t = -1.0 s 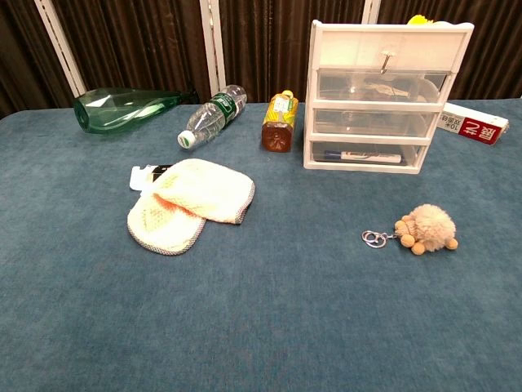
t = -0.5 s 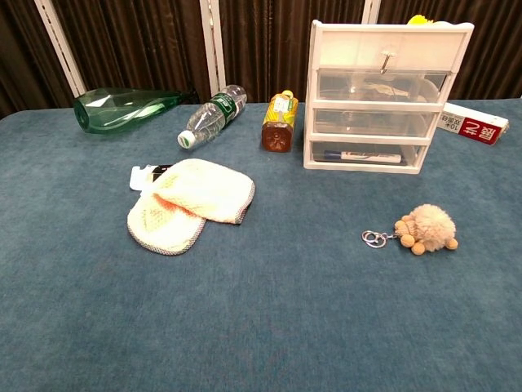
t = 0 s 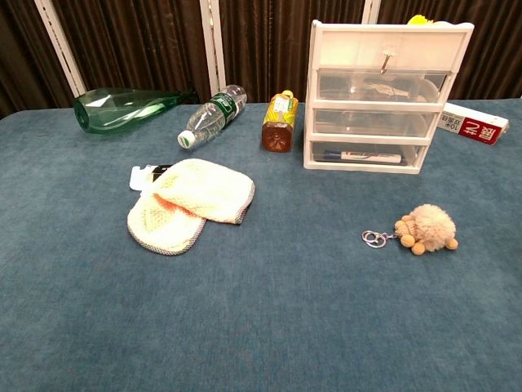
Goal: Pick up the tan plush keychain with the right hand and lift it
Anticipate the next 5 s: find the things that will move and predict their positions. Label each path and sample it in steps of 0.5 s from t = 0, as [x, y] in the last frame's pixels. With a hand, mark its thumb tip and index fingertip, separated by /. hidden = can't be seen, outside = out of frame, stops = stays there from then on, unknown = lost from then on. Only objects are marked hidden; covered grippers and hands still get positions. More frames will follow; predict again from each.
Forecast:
tan plush keychain: [423, 230] [423, 230] [423, 230] [423, 230] [423, 230] [422, 230] [422, 231] [421, 231] [420, 231] [417, 231] [408, 231]
right robot hand: outside [427, 213]/[404, 172] [398, 229]/[380, 199] [382, 246]/[369, 224] [383, 249]/[372, 232] [379, 249]/[371, 236] [376, 248]/[368, 238] [375, 248]/[368, 240] [375, 248]/[369, 242] [370, 241]/[365, 236] [368, 222]/[362, 219]

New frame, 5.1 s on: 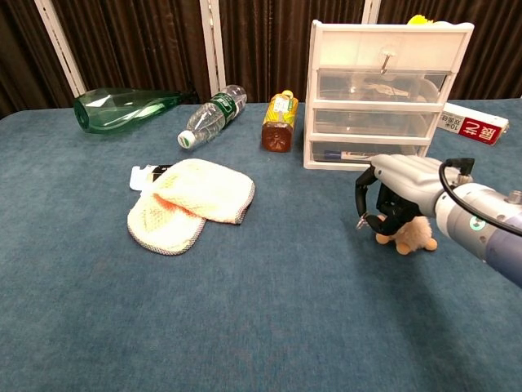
tan plush keychain: [405, 231] [391, 222] [373, 186] [376, 147] [372, 119] [370, 107] [374, 105] [377, 106] stops
right robot hand: [368, 218]/[362, 215] [367, 192]/[361, 189] [372, 146]/[366, 142] [379, 106]/[373, 101] [381, 77]/[376, 73] [383, 62]/[378, 58] [391, 60]/[386, 57] [400, 66]/[394, 63] [403, 80]/[399, 66] [406, 97]/[412, 36] [444, 93]/[476, 2]

